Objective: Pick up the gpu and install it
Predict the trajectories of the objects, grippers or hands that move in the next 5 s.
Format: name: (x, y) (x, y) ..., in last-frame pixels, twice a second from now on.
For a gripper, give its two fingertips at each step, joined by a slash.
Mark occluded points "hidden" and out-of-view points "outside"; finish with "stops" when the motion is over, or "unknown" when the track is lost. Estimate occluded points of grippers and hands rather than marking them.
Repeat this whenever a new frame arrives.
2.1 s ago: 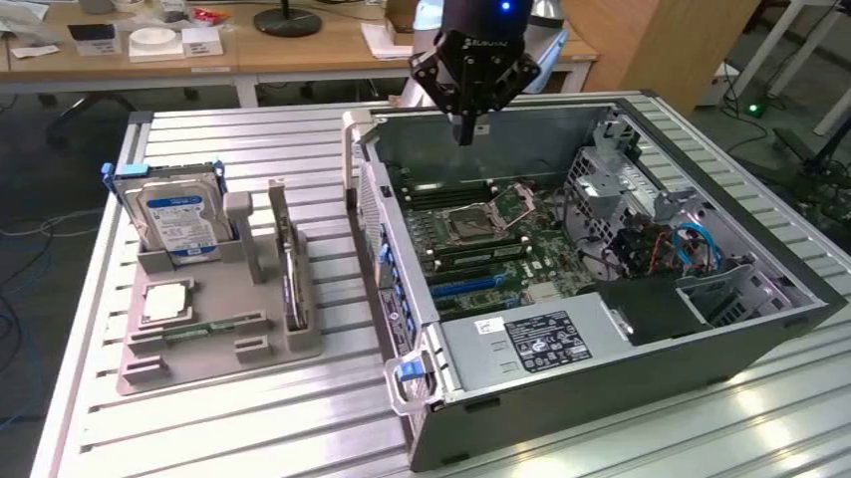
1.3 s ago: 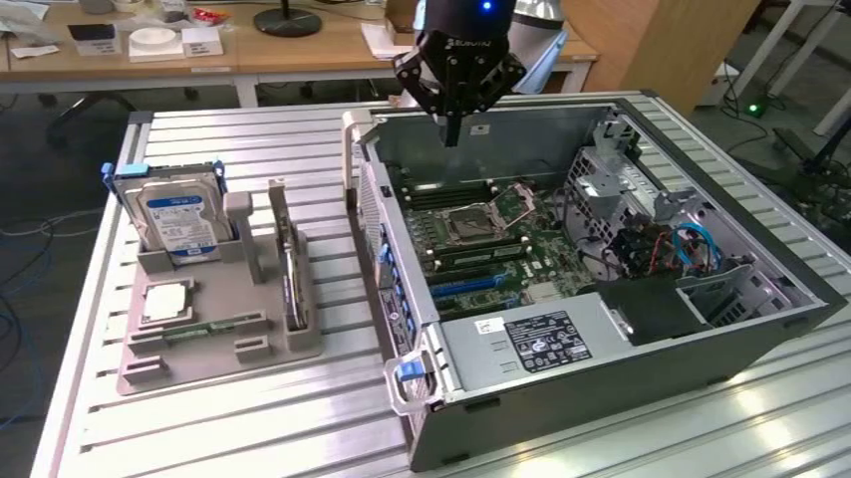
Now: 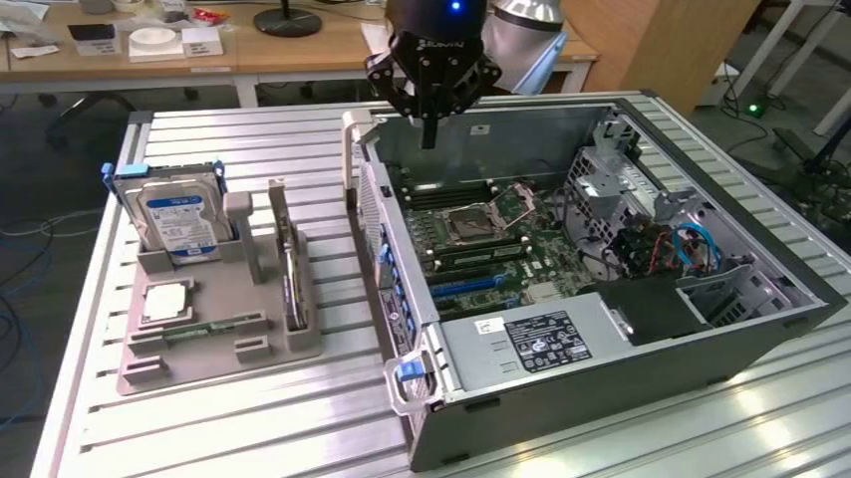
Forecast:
gripper: (426, 144)/(426, 144) (417, 145)/(417, 145) (408, 146)/(407, 146) (399, 147)/(398, 148) (390, 149)/(389, 149) (383, 150)/(382, 150) (377, 150)/(376, 150) (372, 151)/(371, 151) (366, 152)/(365, 152) (360, 153)/(359, 153) (354, 153)/(353, 153)

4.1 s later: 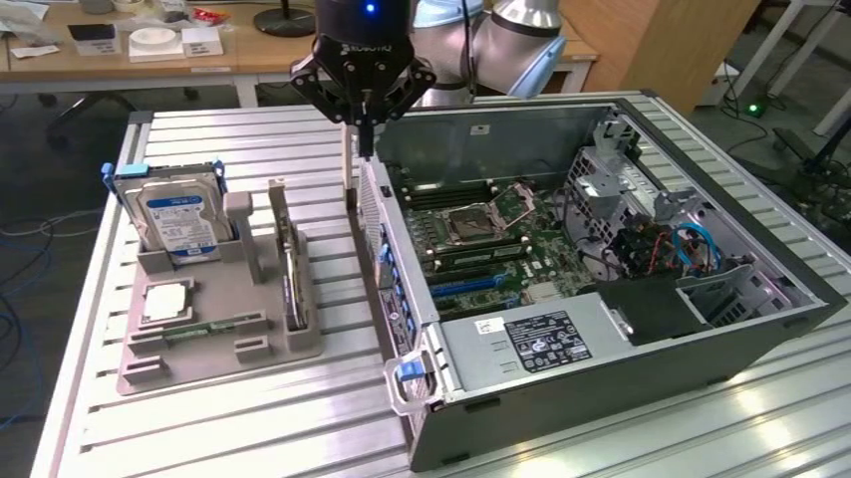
gripper: (364, 152)/(364, 152) (358, 153)/(358, 153) (353, 153)/(352, 153) (347, 154)/(346, 154) (340, 155)/(340, 155) (333, 156)/(332, 156) (326, 157)/(325, 157) (319, 158)/(318, 158) (312, 159)/(311, 159) (305, 159)/(304, 160) (297, 161)/(296, 161)

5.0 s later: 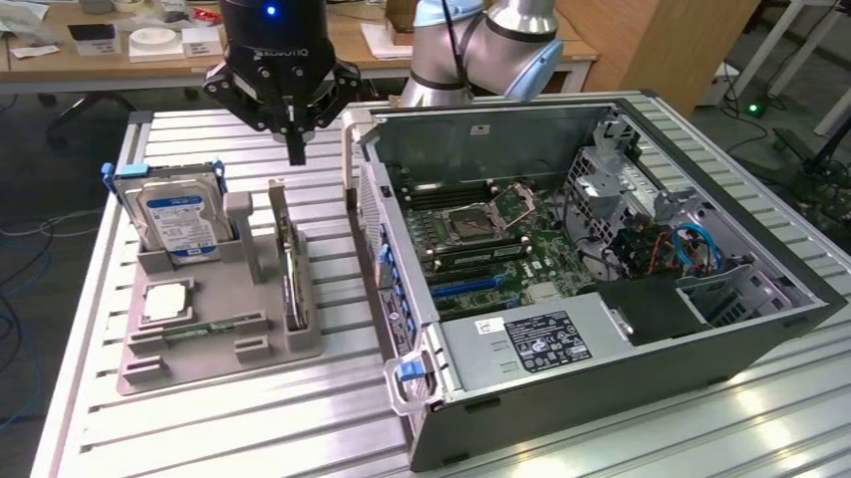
gripper: (297, 161)/(296, 161) (289, 161)/(289, 161) (282, 162)/(282, 162) (275, 163)/(274, 163) (268, 164)/(267, 164) (260, 165)/(260, 165) (260, 165)/(260, 165) (260, 165)/(260, 165) (261, 165)/(259, 165) (271, 165)/(249, 166) (281, 163)/(238, 165)

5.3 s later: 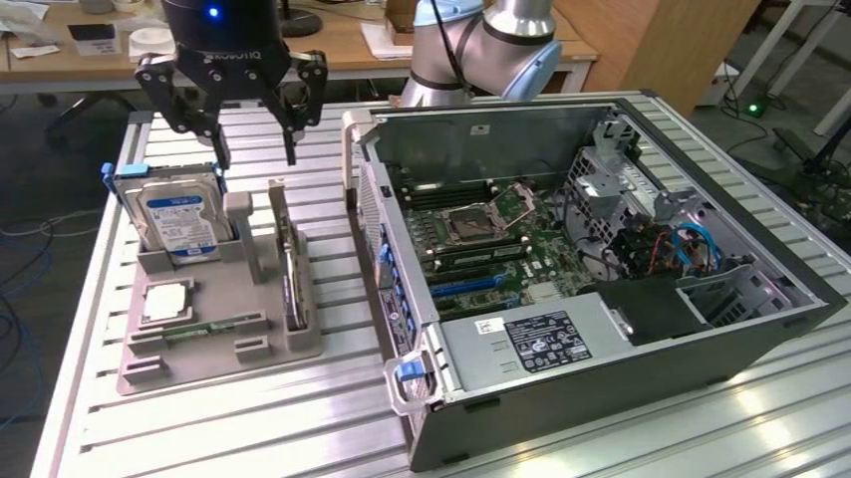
gripper: (286, 161)/(232, 165) (289, 162)/(228, 167) (289, 165)/(229, 172) (290, 171)/(229, 179) (291, 174)/(228, 182) (294, 175)/(226, 183) (294, 178)/(226, 186) (294, 180)/(227, 189) (295, 182)/(228, 191) (295, 185)/(228, 194) (296, 190)/(230, 198)

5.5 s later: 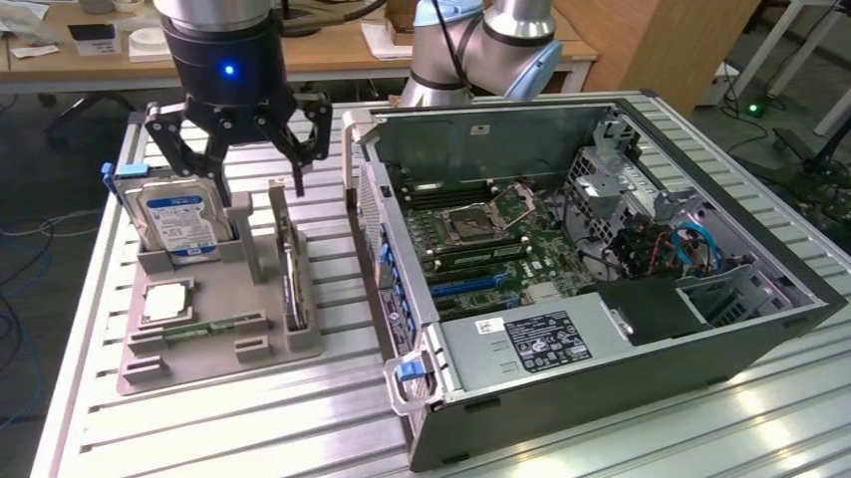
gripper: (296, 192)/(230, 201) (297, 195)/(231, 204) (297, 197)/(232, 206) (297, 200)/(233, 209) (298, 202)/(233, 212) (298, 205)/(234, 214) (298, 208)/(235, 217) (299, 210)/(236, 219) (299, 214)/(237, 223) (300, 217)/(238, 227) (300, 222)/(239, 232)

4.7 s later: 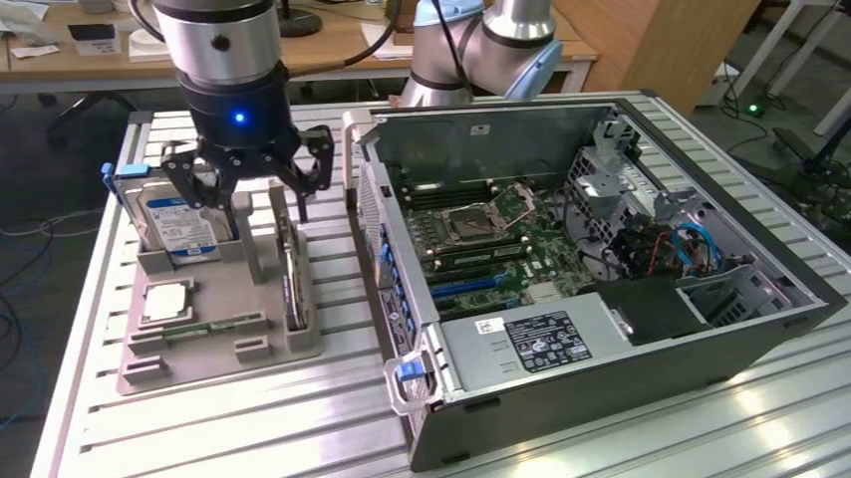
gripper: (300, 219)/(238, 229) (301, 224)/(240, 233) (301, 226)/(240, 236) (301, 226)/(241, 236) (302, 227)/(242, 237) (305, 229)/(245, 238) (306, 230)/(246, 240) (307, 232)/(247, 242) (308, 235)/(248, 244) stops

